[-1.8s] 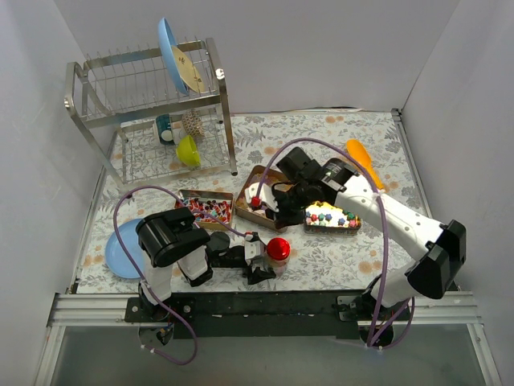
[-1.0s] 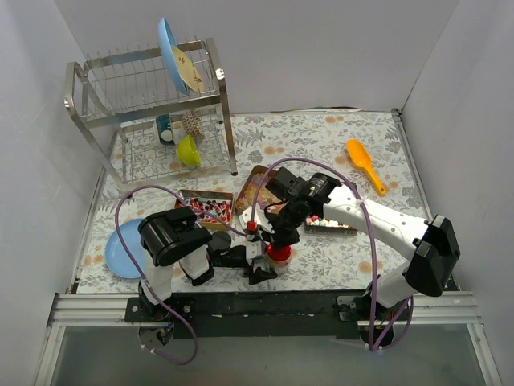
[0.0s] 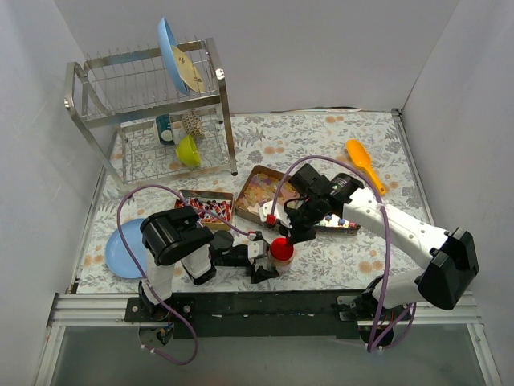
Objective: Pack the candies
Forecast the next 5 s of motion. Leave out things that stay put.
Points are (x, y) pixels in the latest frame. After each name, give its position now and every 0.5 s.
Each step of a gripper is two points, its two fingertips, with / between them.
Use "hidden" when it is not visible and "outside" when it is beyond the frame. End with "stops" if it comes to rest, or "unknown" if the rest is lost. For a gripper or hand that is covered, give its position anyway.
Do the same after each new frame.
robot's right gripper: (288, 244)/(287, 241) (291, 238)/(281, 210) (292, 255)/(273, 230) (290, 256)/(277, 238) (286, 258)/(283, 239) (292, 256)/(291, 231) (278, 238)/(278, 238) (281, 255)/(273, 235) (282, 258)/(273, 238) (288, 260)/(279, 239) (304, 266)/(296, 245)

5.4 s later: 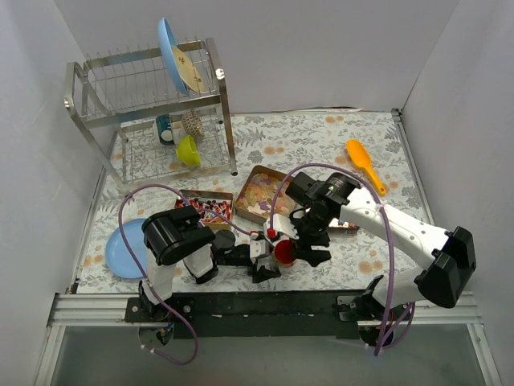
robot's right gripper: (312, 265)/(305, 243) (296, 253)/(279, 224) (296, 260)/(277, 237) (294, 260)/(279, 242) (288, 261)/(280, 240) (291, 260)/(288, 235) (301, 242)/(306, 215) (304, 244)/(292, 216) (301, 255)/(281, 231) (297, 257)/(281, 239) (290, 258)/(279, 239)

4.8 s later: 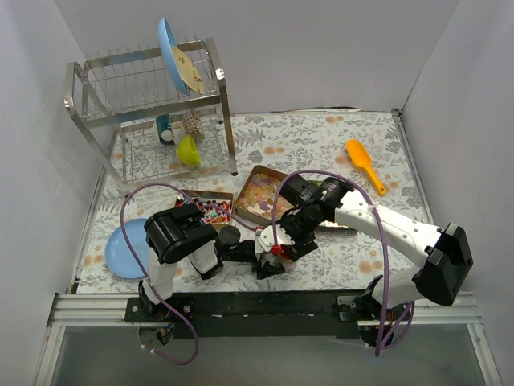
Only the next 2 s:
robot's left gripper: (283, 249)/(285, 270) (283, 247)/(285, 271) (271, 244)/(276, 272) (231, 205)/(252, 222) (200, 177)/(225, 187)
robot's right gripper: (295, 257)/(280, 239) (291, 258)/(282, 238) (302, 266)/(293, 238) (327, 205)/(347, 185) (343, 200)/(371, 185)

